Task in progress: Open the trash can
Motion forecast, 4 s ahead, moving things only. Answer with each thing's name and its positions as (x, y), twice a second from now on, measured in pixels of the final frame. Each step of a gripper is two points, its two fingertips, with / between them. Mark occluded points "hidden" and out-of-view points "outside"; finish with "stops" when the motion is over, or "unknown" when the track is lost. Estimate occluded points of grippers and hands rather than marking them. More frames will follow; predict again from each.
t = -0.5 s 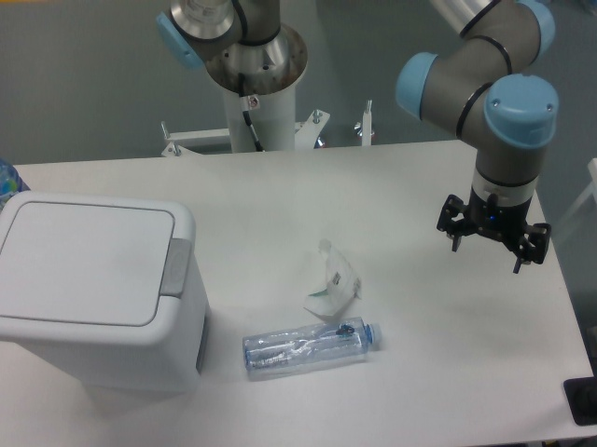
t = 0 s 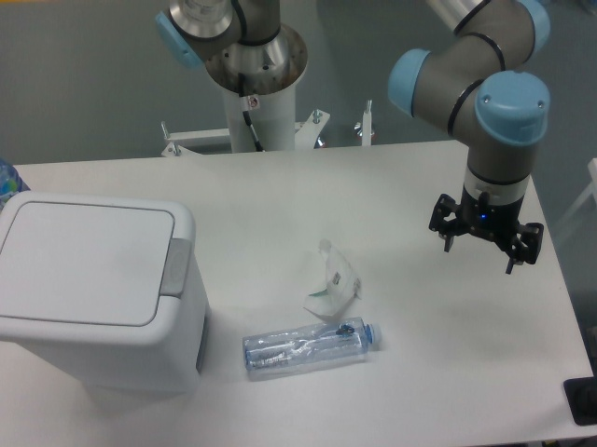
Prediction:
white trash can lid: (85, 263) (85, 263) (85, 263) (85, 263) (85, 263) (85, 263) (71, 257) (41, 245) (11, 233)
gripper: (512, 267)/(455, 247) (471, 282)/(406, 272) (385, 303)/(317, 296) (320, 302)/(246, 293) (277, 295)/(205, 284) (263, 296)/(192, 283) (252, 294)/(181, 281) (250, 290)/(179, 277) (302, 288)/(228, 279)

